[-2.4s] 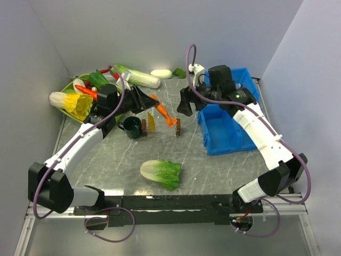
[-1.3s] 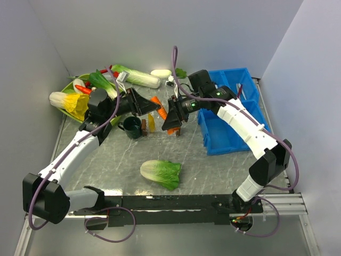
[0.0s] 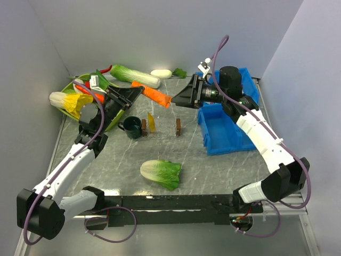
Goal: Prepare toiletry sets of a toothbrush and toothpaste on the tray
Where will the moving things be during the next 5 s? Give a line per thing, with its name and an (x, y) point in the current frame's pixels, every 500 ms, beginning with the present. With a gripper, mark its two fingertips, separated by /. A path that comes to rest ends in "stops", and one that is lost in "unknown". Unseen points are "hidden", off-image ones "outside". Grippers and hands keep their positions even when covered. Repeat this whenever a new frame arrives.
orange toothpaste tube: (152, 94) (151, 93) (150, 93) (149, 92) (149, 92) (168, 98) (180, 109) (180, 125) (178, 133) stops
robot's left gripper: (141, 88)/(143, 87) (142, 87)/(143, 85) (142, 87)/(143, 85) (141, 86)/(142, 84) (140, 86)/(141, 84) (128, 89)/(143, 89) (156, 107)/(169, 123) (177, 124)/(184, 144) (173, 122)/(181, 142) (175, 128)/(181, 144) (177, 135)/(180, 140)
robot's right gripper: (172, 100)/(176, 103) (166, 98)/(168, 101) (163, 98)/(164, 100) (162, 98)/(163, 100) (162, 99)/(162, 99) (181, 99)/(181, 99) (191, 112)/(191, 112) (188, 125)/(188, 125) (185, 133)/(185, 133) (183, 136)/(183, 136) (183, 132)/(183, 132)

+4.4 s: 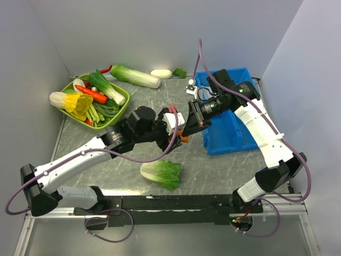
orange toothpaste tube: (177, 137) (177, 134) (175, 135) (173, 136) (174, 130) (174, 118) (162, 115) (160, 115) (160, 115) (160, 117) (160, 118)
robot's left gripper: (174, 126)/(181, 144) (178, 135)/(180, 140) (177, 136)/(180, 140) (177, 136)/(180, 140) (162, 124)/(177, 135) (126, 109)/(144, 110) (113, 107)/(134, 106) stops
robot's right gripper: (183, 135)/(183, 135) (183, 133)/(183, 133) (181, 128)/(188, 129) (179, 129)/(185, 130) (183, 125)/(183, 125) (176, 113)/(176, 113) (164, 112)/(164, 112) (163, 111)/(163, 111) (162, 111)/(162, 111) stops

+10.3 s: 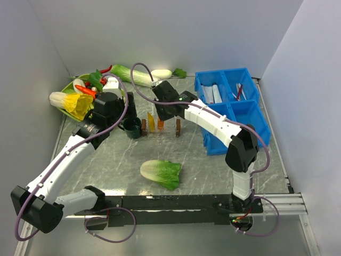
robot's left gripper: (114, 106)/(134, 105) (114, 106)/(134, 105) (114, 106)/(134, 105) (114, 106)/(134, 105) (113, 104)/(133, 103) (106, 104)/(124, 96) (104, 102)/(121, 93) (104, 104)/(121, 94) (103, 101)/(120, 92) (100, 102)/(117, 92) (99, 104)/(116, 94)
robot's right gripper: (162, 117)/(162, 117) (161, 119)/(161, 119) (160, 119)/(161, 119) (155, 121)/(166, 116) (173, 100)/(185, 97) (222, 84)/(230, 84) (239, 88)/(244, 89) (239, 93)/(246, 95) (236, 97)/(243, 99) (234, 101)/(240, 103) (235, 101)/(238, 102)

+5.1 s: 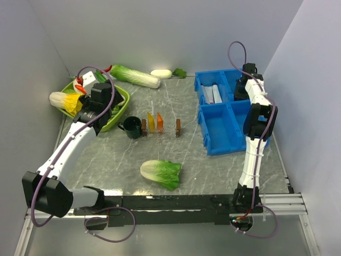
red toothbrush: hidden (247, 74) (242, 85) (239, 91) (237, 94) stops
robot's left gripper: (99, 105)/(116, 94) (101, 105)/(118, 95) (100, 105)/(118, 96) (100, 108)/(117, 98) (102, 108)/(119, 99) (103, 106)/(120, 97) (104, 106)/(121, 97) (104, 106)/(120, 97) (105, 106)/(122, 97) (106, 105)/(124, 98) (107, 103)/(125, 97)
robot's right gripper: (236, 100)/(239, 101) (246, 82)/(249, 82) (242, 92)/(244, 93) (239, 103)/(243, 104) (240, 101)/(248, 103) (242, 96)/(249, 98) (241, 103)/(247, 105) (243, 106)/(243, 106) (244, 103)/(244, 103) (247, 93)/(247, 93) (241, 98)/(248, 100)

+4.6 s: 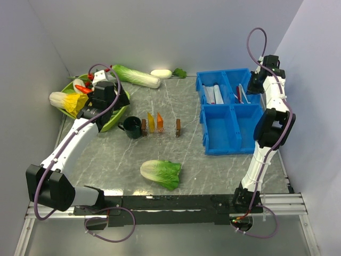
translucent grey toothbrush: (241, 94) hidden hidden (242, 93) (247, 93) (247, 94) (248, 92) (250, 86) (248, 78) (220, 85) (188, 96)
robot's left gripper: (107, 104)/(125, 97) (107, 103)/(125, 97) (108, 103)/(126, 97) (109, 100)/(127, 94) (111, 100)/(129, 95) (111, 99)/(129, 94) (111, 100)/(129, 95) (108, 102)/(127, 97) (113, 100)/(131, 95) (140, 81)/(154, 76) (157, 90)/(167, 82)
robot's right gripper: (247, 94)/(247, 94) (239, 100)/(247, 102) (234, 105)/(239, 106) (237, 104)/(240, 104) (248, 96)/(250, 97) (243, 98)/(245, 99) (244, 98)/(247, 99) (247, 90)/(250, 91) (246, 89)/(249, 90) (192, 107)/(195, 106) (175, 116)/(178, 115)

